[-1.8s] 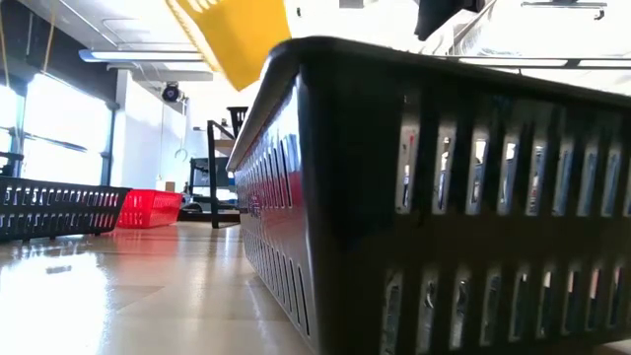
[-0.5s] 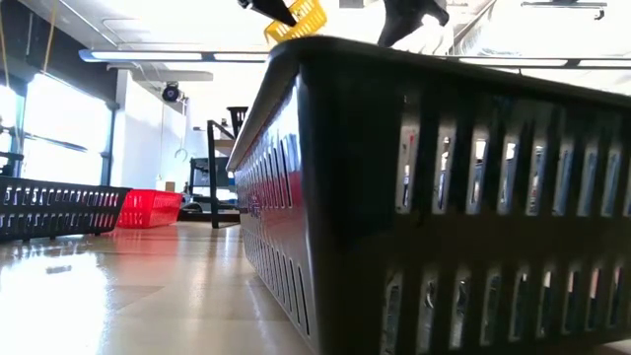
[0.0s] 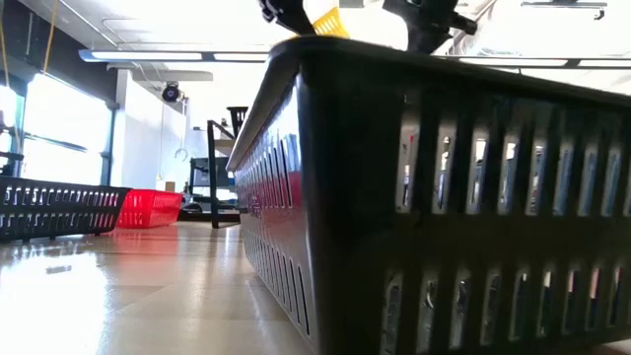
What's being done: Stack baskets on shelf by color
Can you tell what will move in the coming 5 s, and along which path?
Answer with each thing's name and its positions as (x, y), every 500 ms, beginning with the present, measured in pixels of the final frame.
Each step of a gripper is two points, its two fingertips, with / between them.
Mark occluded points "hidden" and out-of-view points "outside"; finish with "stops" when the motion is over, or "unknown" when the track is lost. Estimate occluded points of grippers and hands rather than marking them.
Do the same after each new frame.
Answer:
robot's left gripper: (314, 41)/(314, 41) (322, 72)/(322, 72) (320, 86)/(320, 86) (321, 85)/(321, 85) (320, 86)/(320, 86) (320, 85)/(320, 86) (324, 81)/(326, 81) (307, 37)/(308, 36) (257, 30)/(258, 26) (209, 38)/(209, 31) (198, 29)/(194, 21)
robot's right gripper: (408, 66)/(413, 66) (422, 71)/(427, 72) (422, 71)/(427, 72) (422, 71)/(427, 72) (422, 72)/(427, 72) (422, 72)/(427, 72) (422, 72)/(427, 72) (417, 70)/(422, 72) (432, 50)/(435, 53) (465, 6)/(468, 13) outside

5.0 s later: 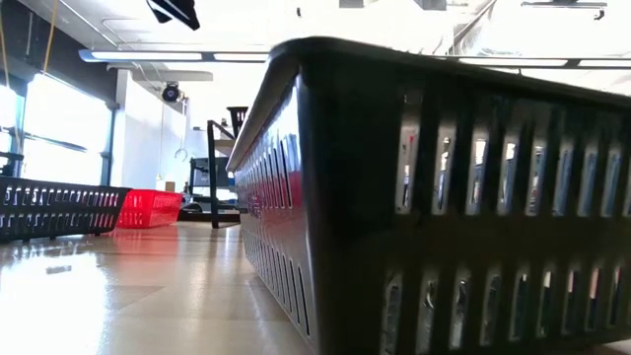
black plastic basket: (444, 202) (444, 202) (444, 202) (444, 202) (444, 202) (438, 204) (330, 153) (216, 97) (208, 101) (180, 83) (171, 50)
robot's left gripper: (197, 29)/(194, 20) (187, 15)/(183, 4) (184, 13)/(180, 0) (174, 4)/outside (155, 5)/outside (154, 3)/outside outside (142, 7)/outside (158, 31)/(131, 19) (154, 8)/outside (150, 17)/(118, 1)
robot's right gripper: outside outside outside (448, 52)/(468, 75) (433, 170)/(459, 182) (415, 200)/(417, 200) (317, 128)/(318, 129) (275, 86)/(276, 87) (265, 91)/(265, 92) (243, 76)/(243, 76) (241, 47)/(241, 47)

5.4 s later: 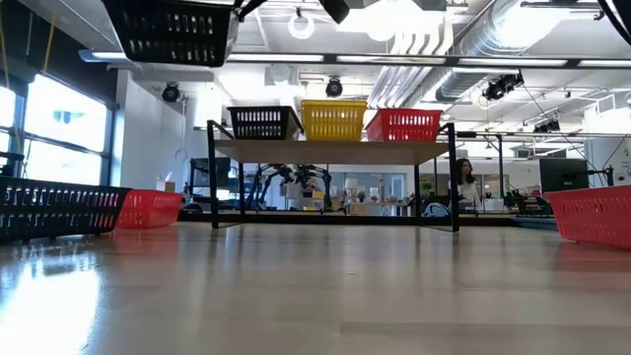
black plastic basket: (172, 24) (184, 32) (205, 57) (234, 56) (257, 63) (267, 81) (268, 97) (267, 100) (265, 105) (264, 118) (264, 120)
robot's left gripper: (165, 30)/(144, 22) (162, 26)/(160, 26) (172, 27)/(172, 27) (209, 32)/(209, 32) (243, 43)/(243, 43) (248, 65)/(248, 65) (251, 85)/(251, 85) (251, 87)/(250, 87) (252, 86)/(250, 87) (252, 85)/(248, 88) (247, 82)/(245, 87)
robot's right gripper: (238, 13)/(238, 13) (240, 12)/(242, 14) outside/(289, 13) outside outside outside outside outside outside outside/(370, 0) (362, 4)/(369, 9)

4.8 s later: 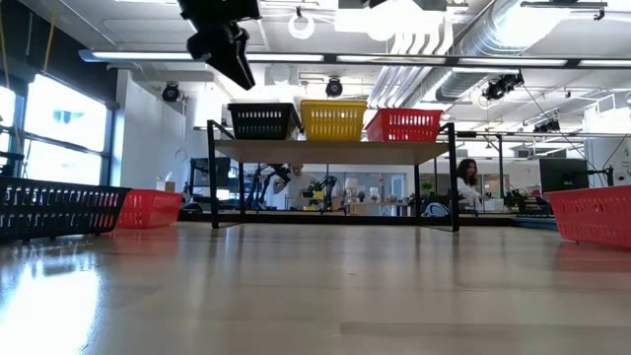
red plastic basket: (603, 216) (603, 216) (603, 216) (603, 216) (603, 216) (603, 216) (595, 197) (573, 150) (551, 103) (440, 47) (388, 17)
robot's left gripper: (252, 85)/(248, 89) (239, 64)/(239, 68) (229, 34)/(229, 35) (224, 38)/(222, 38) (223, 38)/(222, 37) (223, 39)/(223, 37) (222, 39)/(224, 36) (223, 41)/(224, 38) (231, 57)/(232, 55) (233, 61)/(234, 60) (230, 62)/(234, 61)
robot's right gripper: (362, 1)/(369, 4) (388, 25)/(396, 31) (427, 17)/(434, 26) (543, 54)/(544, 63) outside outside outside outside (594, 50)/(594, 50) outside outside

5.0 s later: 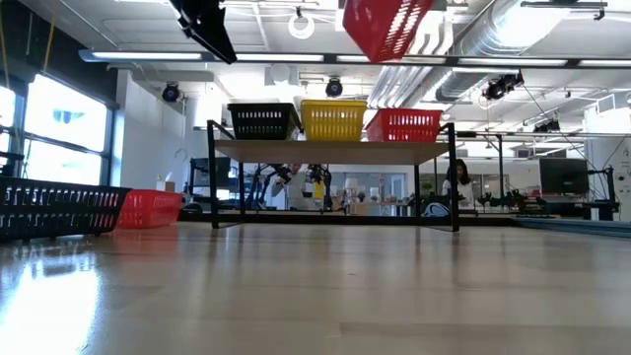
red plastic basket: (388, 17) (400, 51) (409, 87) (408, 97) (406, 108) (405, 121) stops
robot's left gripper: (230, 62)/(234, 61) (230, 62)/(234, 61) (230, 63)/(234, 61) (230, 63)/(234, 60) (230, 63)/(235, 60) (230, 63)/(235, 60) (199, 69)/(198, 61) (131, 39)/(110, 21) (74, 14)/outside (8, 106)/outside outside
robot's right gripper: outside (421, 27)/(421, 27) (428, 81)/(428, 81) (424, 97)/(424, 97) (422, 100)/(422, 100) (424, 96)/(421, 95) (406, 52)/(406, 54) (397, 28)/(400, 32) (393, 7)/(396, 13) outside outside

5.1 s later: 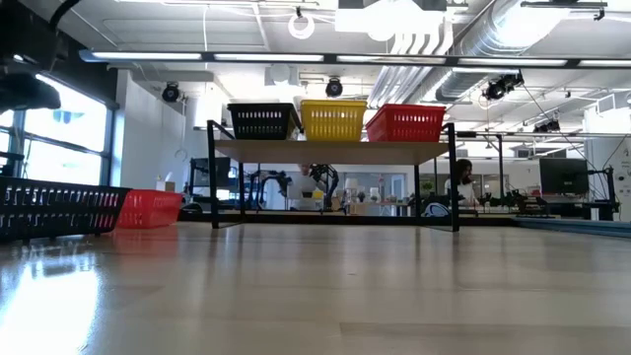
black plastic basket: (51, 209) (51, 209) (46, 199) (123, 117) (195, 51) (239, 28) (256, 47) (268, 61) (267, 78) (266, 93) (265, 102)
robot's left gripper: outside outside outside (35, 81)/(35, 80) (169, 17)/(169, 17) (221, 14)/(221, 14) (243, 43)/(243, 43) (252, 53)/(252, 53) (253, 69)/(253, 69) (251, 87)/(251, 87) (251, 92)/(250, 92)
robot's right gripper: outside outside outside outside outside (395, 15)/(397, 18) (398, 27)/(402, 29) stops

